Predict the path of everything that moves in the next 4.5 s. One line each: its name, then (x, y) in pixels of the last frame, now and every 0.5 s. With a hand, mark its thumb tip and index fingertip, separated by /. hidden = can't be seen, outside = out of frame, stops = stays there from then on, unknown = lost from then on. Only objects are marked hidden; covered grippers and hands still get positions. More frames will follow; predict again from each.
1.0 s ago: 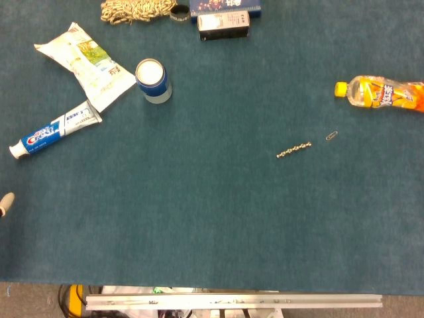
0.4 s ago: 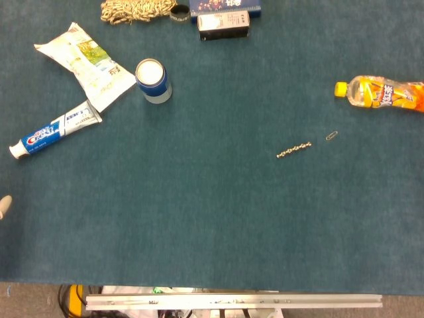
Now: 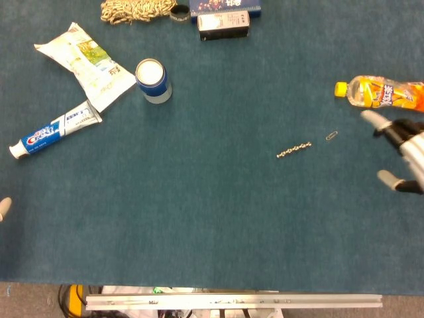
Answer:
small beaded metal rod: (294, 150) (294, 150) (294, 150) (294, 150) (294, 150) (294, 150) (294, 149) (293, 148) (300, 142) (319, 131)
right robot hand: (380, 174)/(364, 114) (330, 172)/(317, 152) (309, 163)/(298, 148) (296, 159)/(285, 145) (288, 160)/(278, 148) (285, 161)/(278, 151) (283, 160)/(278, 152) (283, 156)/(278, 150) (288, 150)/(284, 143) (303, 136)/(300, 129)

